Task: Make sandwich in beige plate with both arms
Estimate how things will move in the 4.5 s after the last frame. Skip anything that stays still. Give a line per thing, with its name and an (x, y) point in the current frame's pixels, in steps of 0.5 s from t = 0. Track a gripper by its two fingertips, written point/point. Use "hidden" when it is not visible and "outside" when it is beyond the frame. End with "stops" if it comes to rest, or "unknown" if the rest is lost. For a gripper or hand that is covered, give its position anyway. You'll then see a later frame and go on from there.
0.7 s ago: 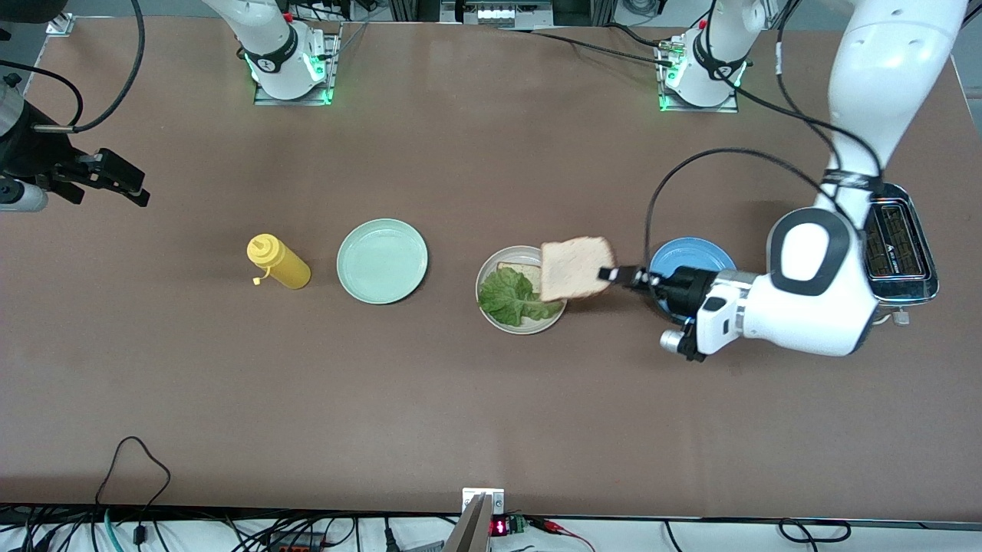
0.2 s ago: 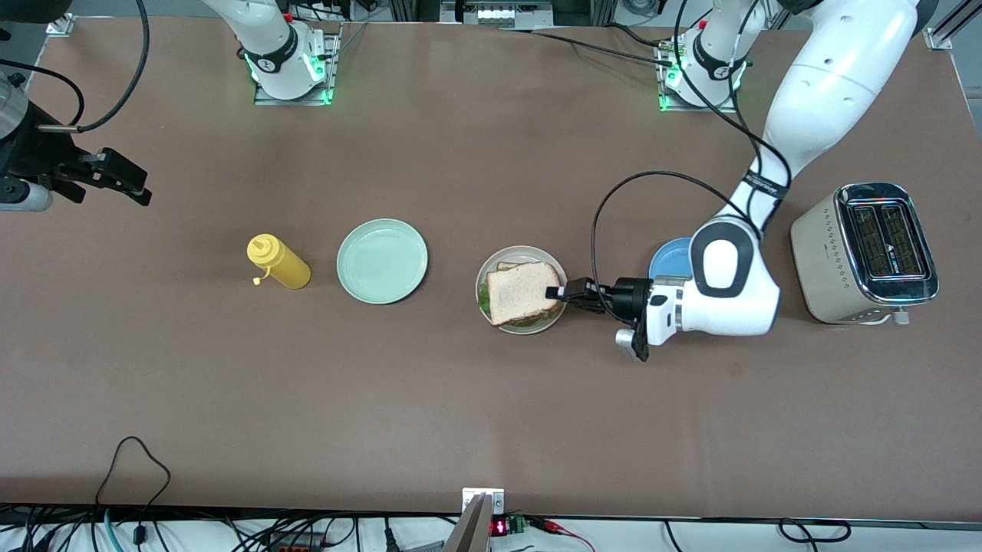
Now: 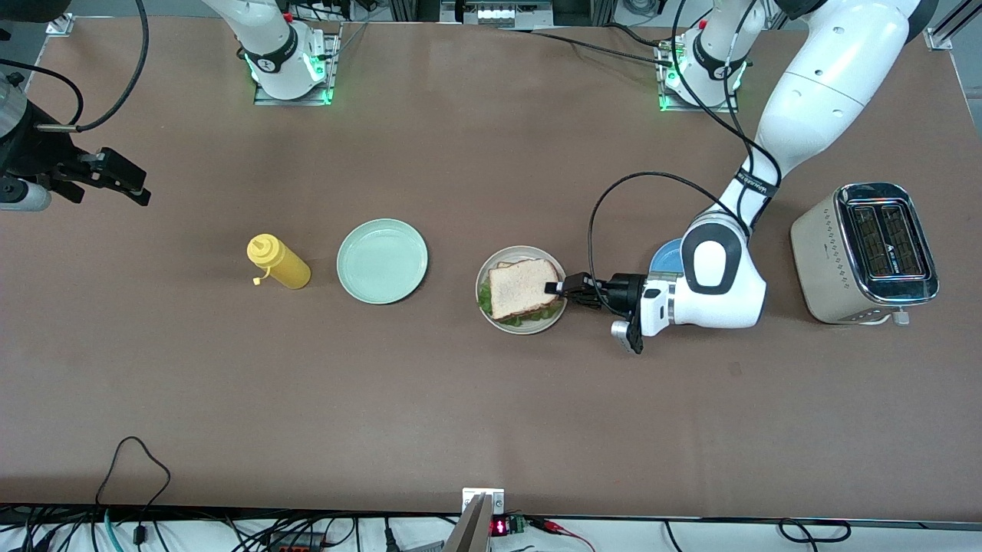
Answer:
robot's left gripper: (546, 289)/(547, 290) (550, 290)/(551, 292) (551, 288)/(561, 301) (569, 286)/(583, 309) (603, 265)/(621, 292) (678, 241)/(712, 268) (750, 208)/(801, 235) (786, 201)/(852, 211) (807, 186)/(871, 192) (803, 182)/(867, 189)
robot's right gripper: (83, 198)/(144, 201) (76, 197)/(137, 201) (66, 196)/(127, 202) (66, 196)/(127, 202) (65, 196)/(126, 201) (59, 195)/(122, 199) stops

